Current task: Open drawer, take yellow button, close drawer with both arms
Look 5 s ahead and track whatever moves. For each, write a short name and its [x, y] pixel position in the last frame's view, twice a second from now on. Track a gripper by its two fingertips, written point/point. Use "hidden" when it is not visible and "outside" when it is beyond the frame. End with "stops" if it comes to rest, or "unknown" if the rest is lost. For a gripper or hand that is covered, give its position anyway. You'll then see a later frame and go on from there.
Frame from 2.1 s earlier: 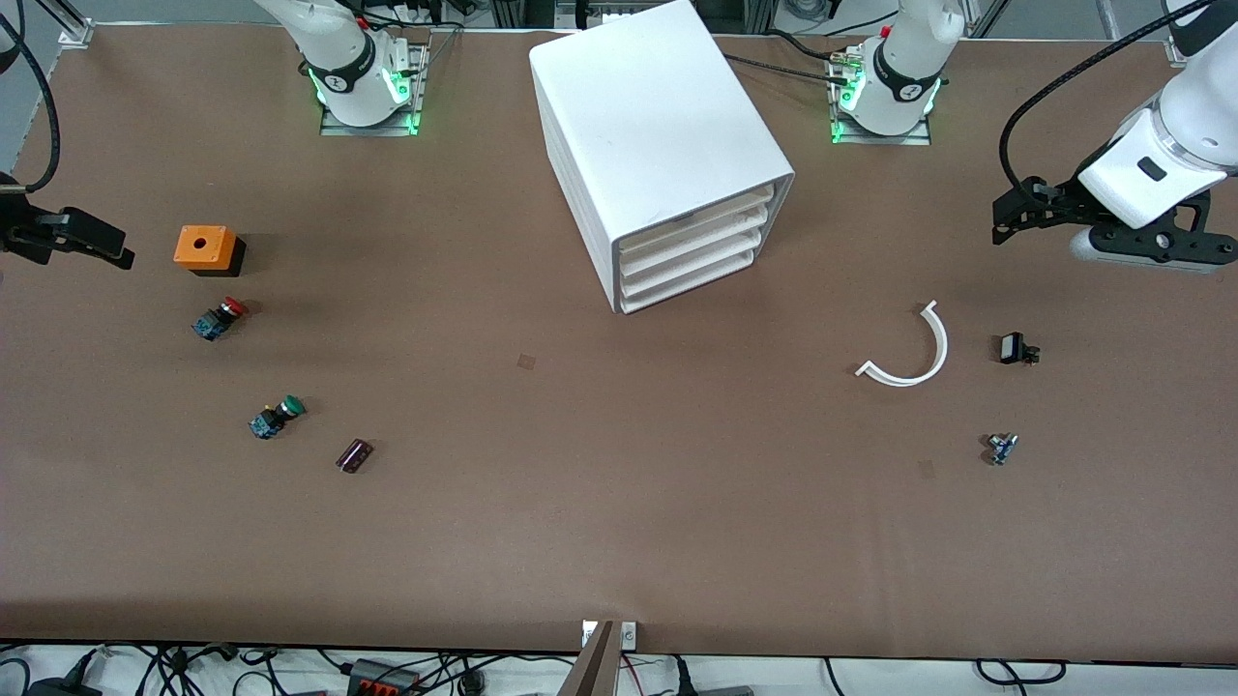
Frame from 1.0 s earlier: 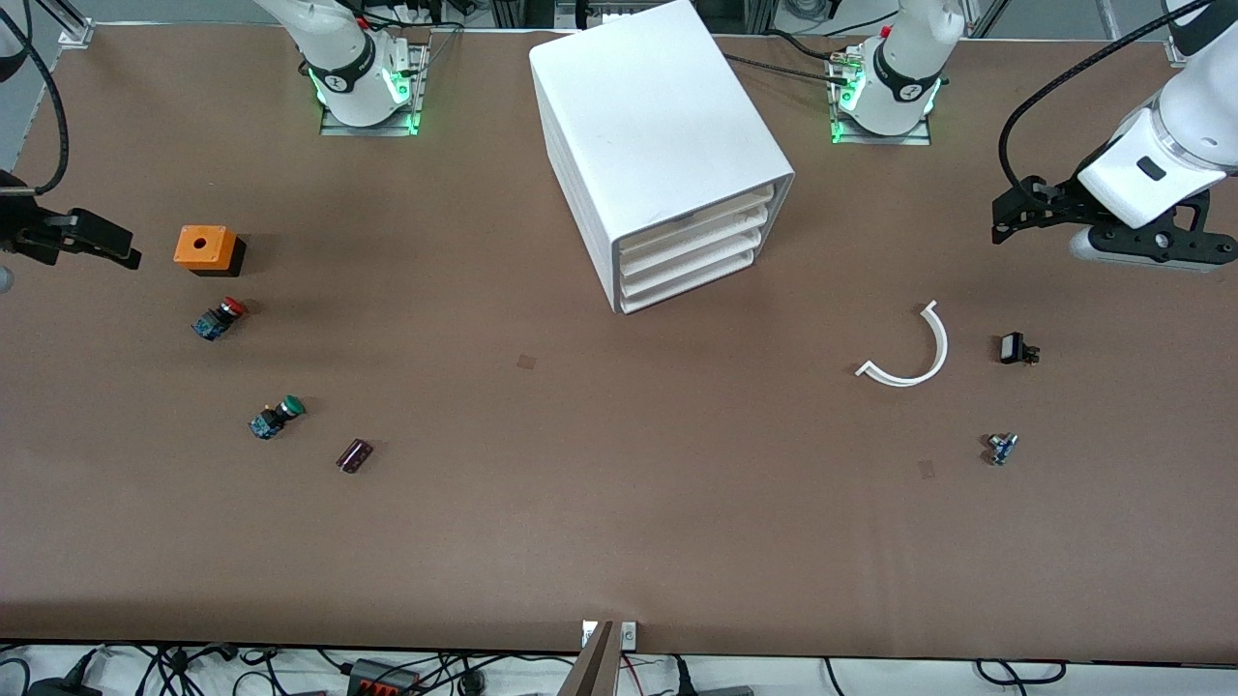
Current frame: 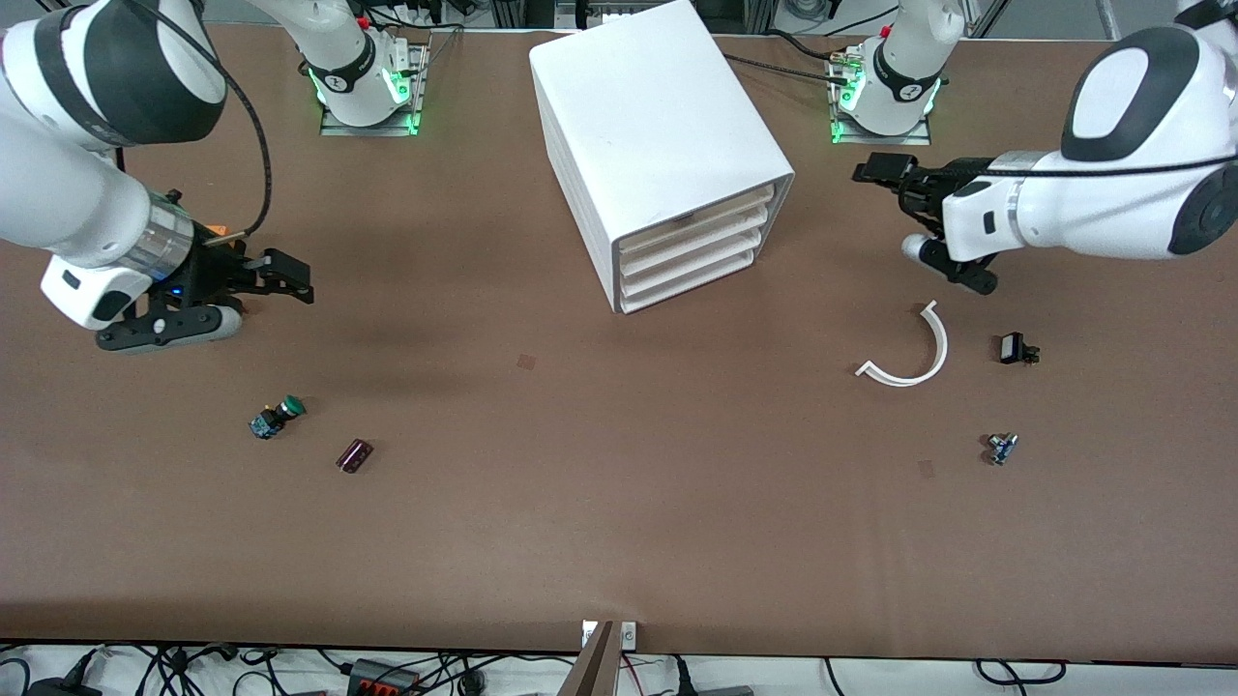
white drawer: [663, 143] [663, 143] [663, 143] [663, 143] [663, 143] [669, 159] [682, 191] [693, 215] stops
yellow push button: hidden hidden hidden hidden hidden hidden [694, 240] [708, 265] stops
robot's left gripper: [856, 174]/[902, 201] [792, 208]/[813, 241] [758, 213]/[767, 247] [732, 210]/[734, 232] [726, 206]/[726, 214] [727, 211]/[727, 216] [749, 268]/[749, 273] [770, 280]/[774, 299] [825, 257]/[854, 277] [923, 271]/[982, 288] [958, 283]/[1028, 300]
robot's right gripper: [240, 310]/[307, 298] [279, 317]/[342, 303] [284, 326]/[347, 312] [307, 330]/[371, 313] [315, 333]/[379, 315] [315, 341]/[379, 323] [367, 367]/[429, 345] [453, 376]/[516, 353] [538, 348]/[604, 326] [629, 324]/[693, 300] [674, 306]/[734, 281]

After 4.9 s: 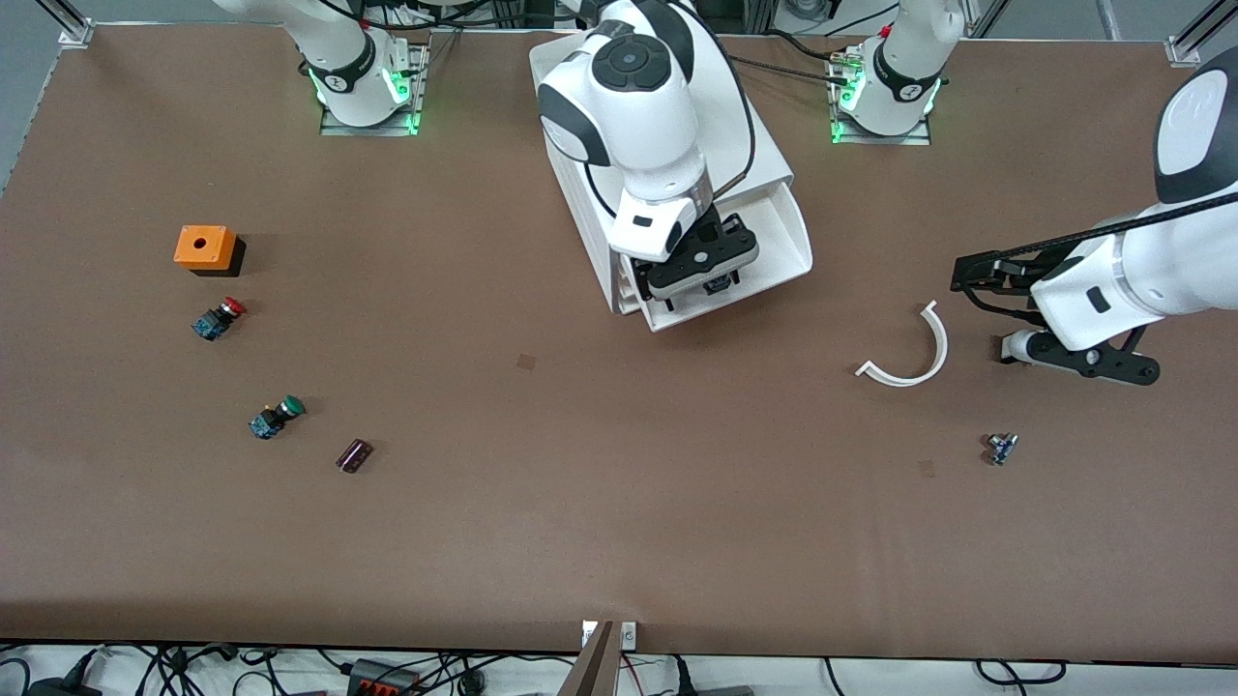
yellow push button: [708, 265] [708, 265] [708, 265] [708, 265] [708, 265] [708, 270] [659, 309] [522, 365] [430, 390] [411, 383] [425, 379]
robot's left gripper: [956, 283]/[1025, 299] [955, 289]/[1025, 303] [954, 290]/[1024, 303] [953, 291]/[1023, 303] [953, 291]/[1023, 303] [953, 291]/[1023, 303] [952, 293]/[1022, 303] [873, 329]/[937, 328] [817, 342]/[876, 333] [752, 338]/[804, 323] [726, 315]/[778, 301]
robot's right gripper: [671, 307]/[731, 282] [684, 299]/[738, 276] [696, 293]/[733, 277] [697, 288]/[730, 273] [701, 284]/[730, 271] [700, 288]/[725, 278] [667, 319]/[696, 309] [493, 383]/[522, 380] [404, 405]/[429, 401] [399, 395]/[422, 393] [417, 391]/[439, 388]

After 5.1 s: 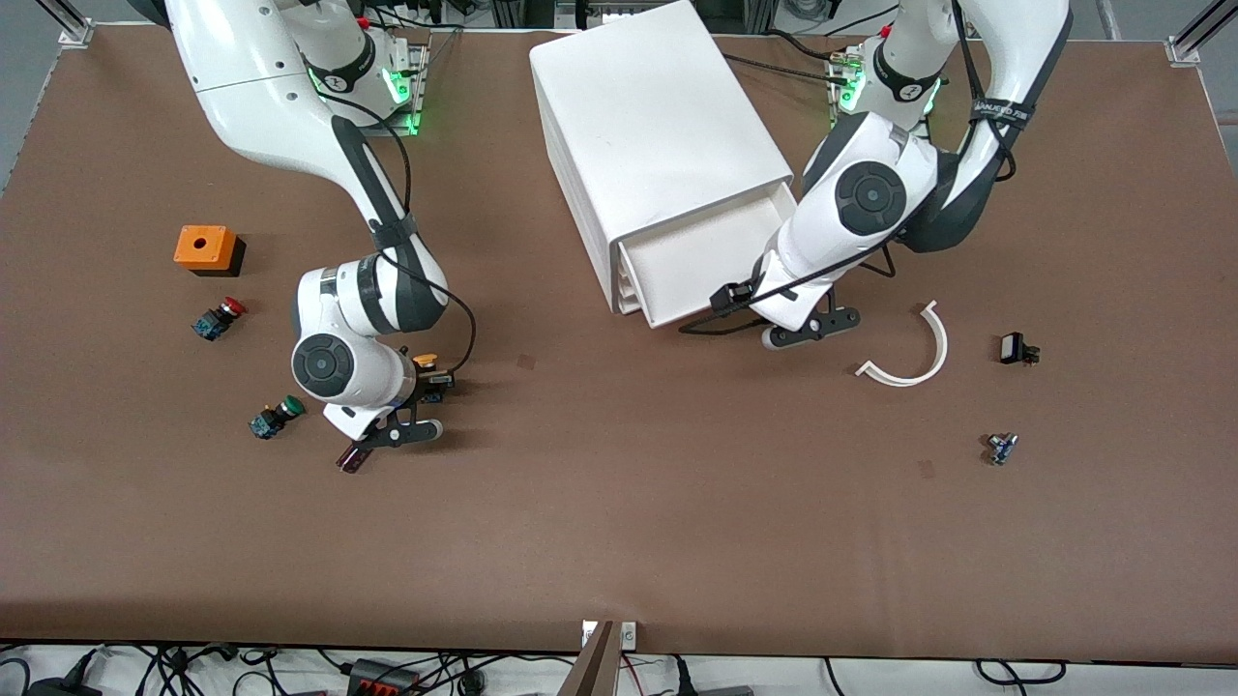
white drawer: [691, 211] [677, 179] [669, 157] [663, 143] stops
robot's left gripper: [723, 310]/[775, 296] [706, 285]/[757, 271] [693, 258]/[745, 245] [685, 243]/[737, 228] [712, 265]/[765, 251] [820, 305]/[887, 299] [925, 319]/[996, 326] [1033, 288]/[1107, 297] [1050, 262]/[1125, 270] stops
robot's right gripper: [416, 391]/[438, 389] [395, 398]/[431, 393] [334, 396]/[393, 390] [227, 370]/[298, 369] [130, 348]/[209, 354] [52, 322]/[127, 333] outside/[77, 304] [21, 271]/[103, 279] [45, 244]/[123, 252] stops

